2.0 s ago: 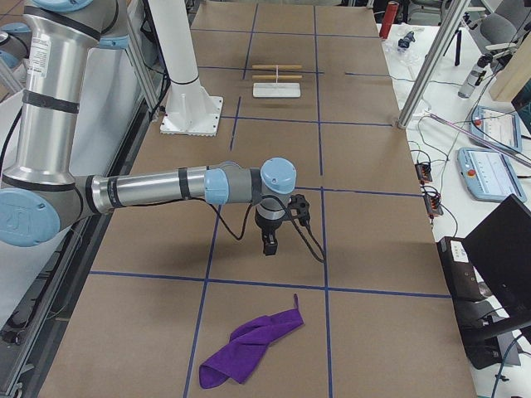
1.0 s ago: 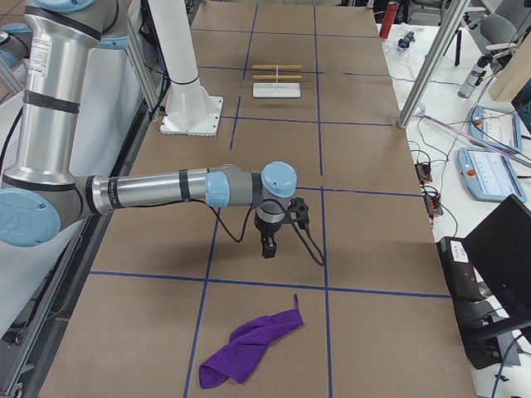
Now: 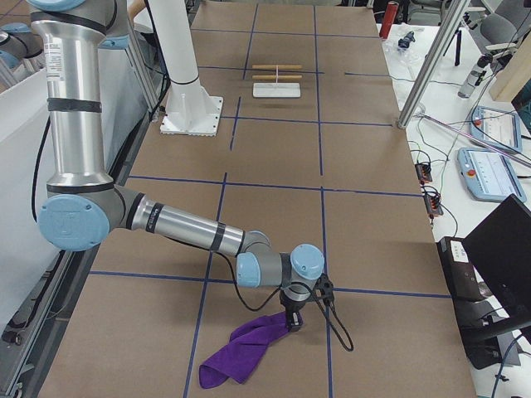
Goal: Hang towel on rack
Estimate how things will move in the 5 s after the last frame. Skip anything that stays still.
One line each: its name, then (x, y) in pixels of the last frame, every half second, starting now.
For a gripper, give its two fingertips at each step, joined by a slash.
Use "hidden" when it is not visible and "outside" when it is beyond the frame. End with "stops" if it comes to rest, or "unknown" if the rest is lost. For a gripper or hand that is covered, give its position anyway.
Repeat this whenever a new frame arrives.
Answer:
purple towel: (247, 347) (246, 348) (261, 313) (279, 270) (292, 223) (289, 159) (285, 118) (278, 99) (280, 88) (283, 86) (286, 83)
robot's left gripper: outside outside outside outside outside outside (312, 14)/(313, 14) (301, 36)/(306, 35) (289, 64)/(300, 63) (285, 71)/(296, 70) (283, 72)/(294, 71)
robot's right gripper: (283, 303)/(288, 325) (284, 317)/(289, 339) (287, 329)/(287, 330) (294, 279)/(295, 280) (291, 203)/(291, 203) (290, 133)/(290, 133) (281, 84)/(281, 85) (277, 70)/(277, 71) (285, 62)/(285, 62) (288, 59)/(288, 59) (290, 56)/(289, 57)

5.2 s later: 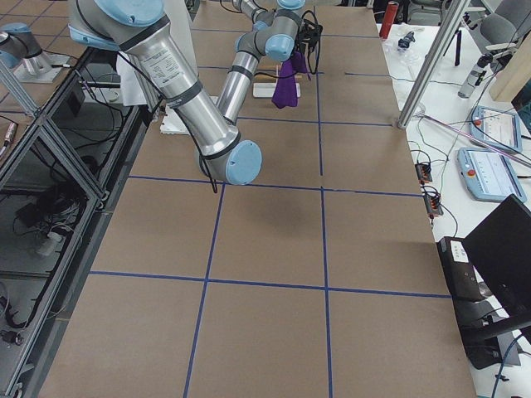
purple towel: (287, 82) (289, 82) (289, 83) (288, 85) (286, 90) (284, 101) (285, 91) (285, 86) stops
robot's left gripper: (283, 72)/(294, 71) (284, 72)/(293, 72) (285, 73)/(291, 72) (287, 73)/(287, 73) (286, 68)/(286, 68) (285, 61)/(285, 61) (287, 41)/(288, 41) (282, 35)/(282, 35) (283, 38)/(284, 38) (283, 39)/(287, 39) (293, 29)/(297, 29)
robot's right gripper: (291, 56)/(291, 56) (295, 55)/(294, 55) (295, 54)/(295, 55) (295, 54)/(295, 54) (296, 52)/(293, 59) (295, 62)/(287, 83) (300, 81)/(290, 102) (302, 86)/(291, 107) (301, 88)/(290, 109) (301, 99)/(290, 120) (299, 141)/(292, 163)

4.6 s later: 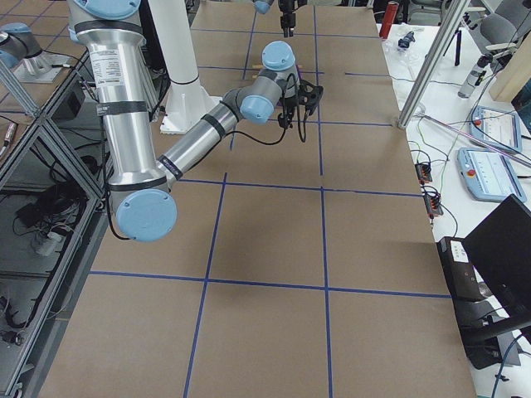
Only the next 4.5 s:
robot's left gripper: (284, 37)/(289, 37) (296, 27)/(299, 27) (305, 8)/(303, 13) outside/(299, 0) outside outside outside outside outside outside
robot's right gripper: (301, 106)/(290, 127) (297, 153)/(291, 176) (290, 204)/(289, 229) (278, 251)/(282, 279) (273, 254)/(278, 282) (273, 249)/(278, 277) (272, 242)/(276, 270) stops

